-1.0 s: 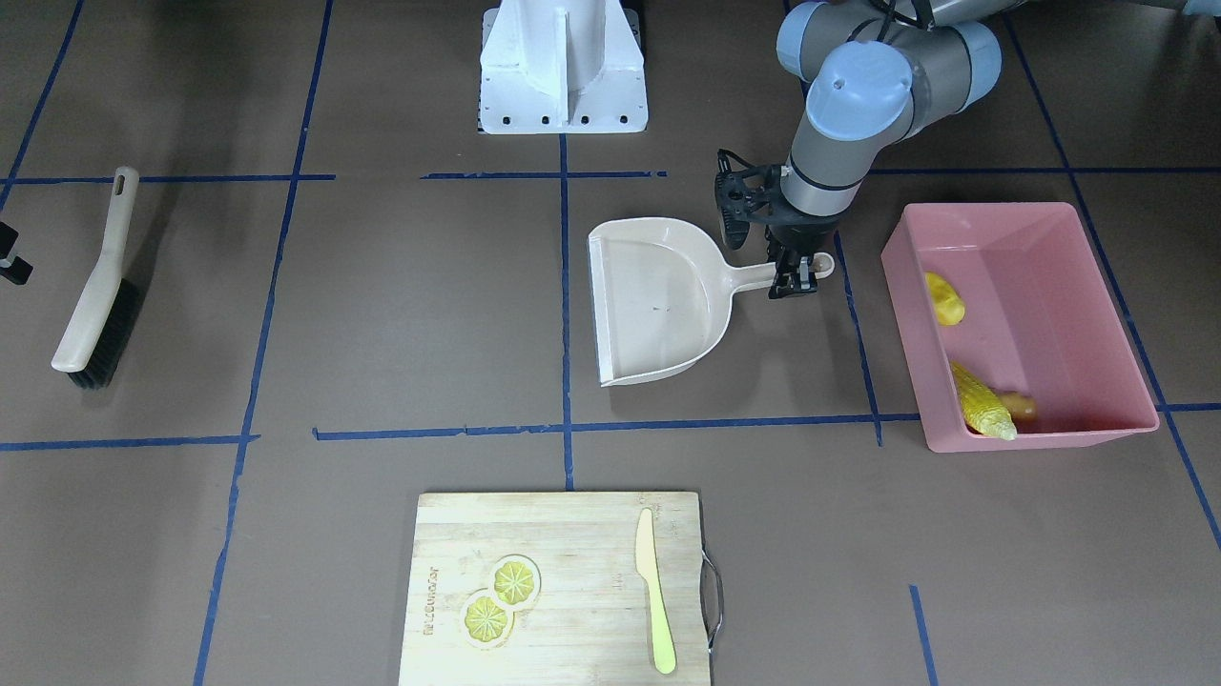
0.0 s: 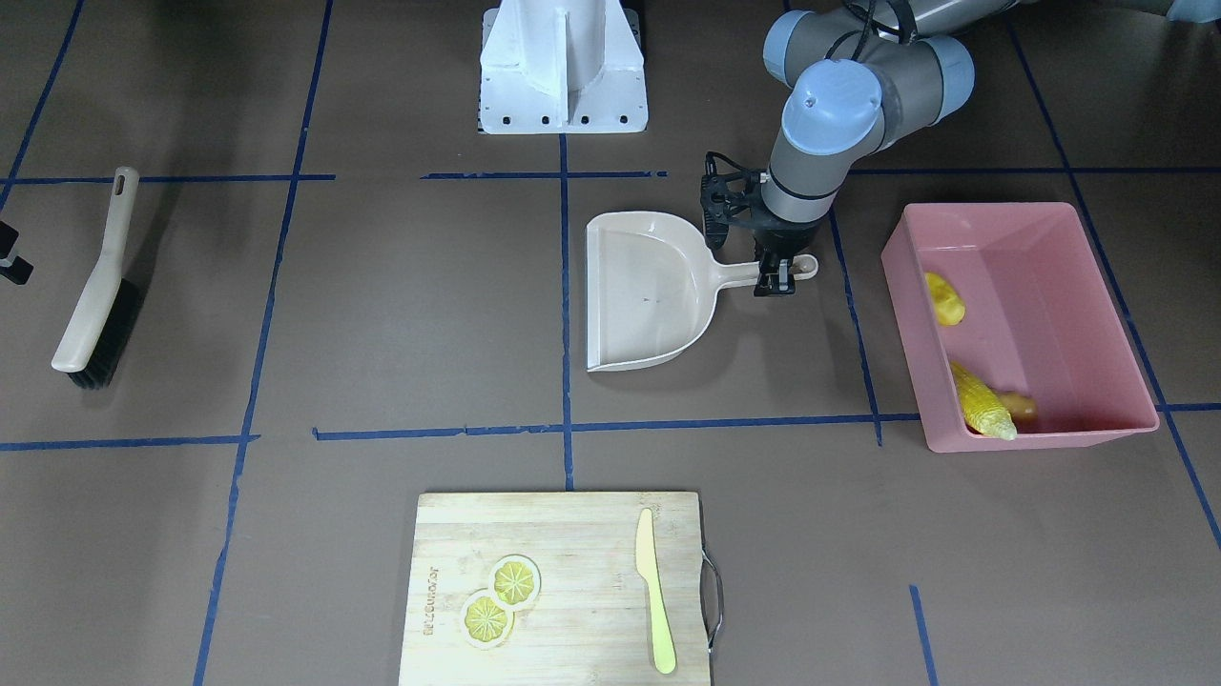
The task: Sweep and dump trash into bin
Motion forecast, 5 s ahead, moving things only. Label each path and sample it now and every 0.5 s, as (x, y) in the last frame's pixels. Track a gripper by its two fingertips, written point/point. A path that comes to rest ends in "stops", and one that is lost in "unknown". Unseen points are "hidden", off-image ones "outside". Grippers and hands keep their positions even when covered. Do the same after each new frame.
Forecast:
robot's left gripper: (761, 297)/(759, 277) (754, 296)/(752, 274) (758, 305)/(752, 249) (802, 280)/(784, 222) (908, 288)/(839, 247) (1106, 300)/(1012, 282) outside/(1184, 283) outside outside outside outside
robot's right gripper: (27, 285)/outside (28, 285)/outside (29, 286)/outside (32, 287)/outside (17, 289)/outside outside outside outside stops

